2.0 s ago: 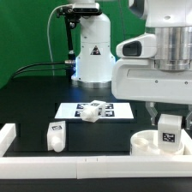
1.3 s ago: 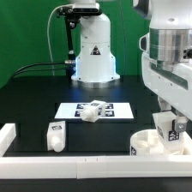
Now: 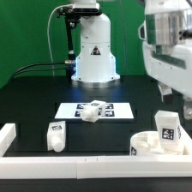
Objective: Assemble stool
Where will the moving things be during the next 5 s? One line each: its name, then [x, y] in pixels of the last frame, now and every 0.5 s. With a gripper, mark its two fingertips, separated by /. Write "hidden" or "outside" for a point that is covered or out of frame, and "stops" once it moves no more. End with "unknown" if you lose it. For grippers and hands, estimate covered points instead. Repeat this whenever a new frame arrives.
white stool leg: [169, 133] [169, 133] [169, 133] [169, 133] [168, 133] [169, 133] [174, 132] [174, 133] [175, 135] stops
gripper: [170, 106]/[187, 117] [162, 104]/outside [158, 109]/outside [162, 120]/[190, 112] [160, 133]/[181, 123] [164, 128]/[179, 125] [164, 126]/[183, 128] [166, 124]/[181, 130] [170, 124]/[173, 132] [167, 121]/[180, 132] [160, 116]/outside

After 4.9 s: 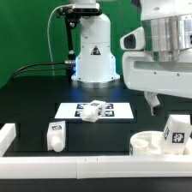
white stool leg: [176, 136] [176, 136] [176, 136] [176, 136] [176, 136] [174, 138] [171, 137] [162, 137] [153, 137] [150, 137] [150, 137]
round white stool seat: [157, 147] [157, 147] [157, 147] [157, 147] [156, 146] [156, 143] [156, 142] [156, 144] [156, 145] [156, 147] [156, 147]
gripper: [162, 115]/outside [157, 119]/outside [155, 119]/[190, 113] [175, 123]/[188, 110] [176, 137]/[172, 121] [171, 133]/[173, 125] [163, 130]/[179, 127] [159, 128]/[179, 129] [147, 126]/[166, 130] [143, 125]/[166, 131] [137, 104]/[172, 109]

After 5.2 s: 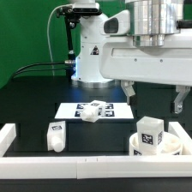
white stool leg: [57, 136] [57, 136] [57, 136] [57, 136] [57, 136] [57, 136] [58, 134] [58, 132] [59, 131] [57, 130] [55, 130]
gripper: [137, 106]/[172, 111] [99, 102]/[137, 103] [83, 106]/[121, 105] [49, 123]/[82, 121] [38, 130]/[70, 128] [41, 138]/[69, 137] [50, 137]/[65, 134] [53, 135]/[66, 130] [58, 135]/[61, 127] [58, 134]/[53, 126] [62, 133]/[52, 127]

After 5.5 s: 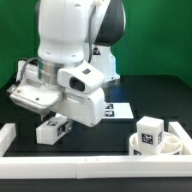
white stool leg: [52, 130] [53, 131] [53, 131] [53, 131] [53, 131] [53, 131] [53, 131] [53, 131] [53, 131] [56, 125] [62, 110]
gripper: [61, 129]/[49, 124] [64, 127]/[47, 114] [58, 133]/[57, 117] [36, 128]/[57, 117] [36, 126]/[66, 120] [34, 127]/[67, 128] [32, 123]/[63, 124] [36, 125]/[65, 128] [38, 129]/[66, 133] [45, 129]/[62, 132] [55, 113]/[70, 114]

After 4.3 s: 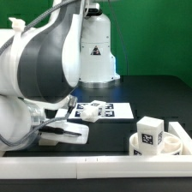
white stool leg: [53, 131] [60, 116] [68, 100] [99, 94] [122, 95] [139, 97] [153, 100] [164, 113] [171, 121] [171, 122] [169, 123]
gripper: [41, 128]/[67, 132] [50, 127]/[63, 129] [64, 100]/[79, 100] [85, 91]/[102, 91] [105, 93]/[121, 94] [140, 94]/[157, 93] [146, 99]/[163, 98] [162, 115]/[180, 114] [164, 120]/[182, 119] [164, 121]/[181, 120] [156, 122]/[190, 119]

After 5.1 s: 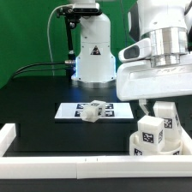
white stool leg: [151, 136] [151, 136] [151, 136] [151, 136] [151, 136] [148, 136] [147, 136] [144, 136] [143, 136] [143, 135] [139, 133]
white stool leg: [169, 123] [169, 123] [169, 123] [169, 123] [169, 123] [166, 124] [166, 124] [169, 125] [175, 127] [176, 127] [177, 129]
gripper: [154, 122]/[189, 120] [144, 103]/[179, 104] [156, 107]/[190, 101] [158, 111]/[183, 100] [162, 117]/[168, 105] [168, 116]/[172, 109] [165, 115]/[173, 110] [162, 116]/[177, 112] [166, 115]/[186, 115] [169, 114]/[185, 117] [172, 114]/[183, 118]

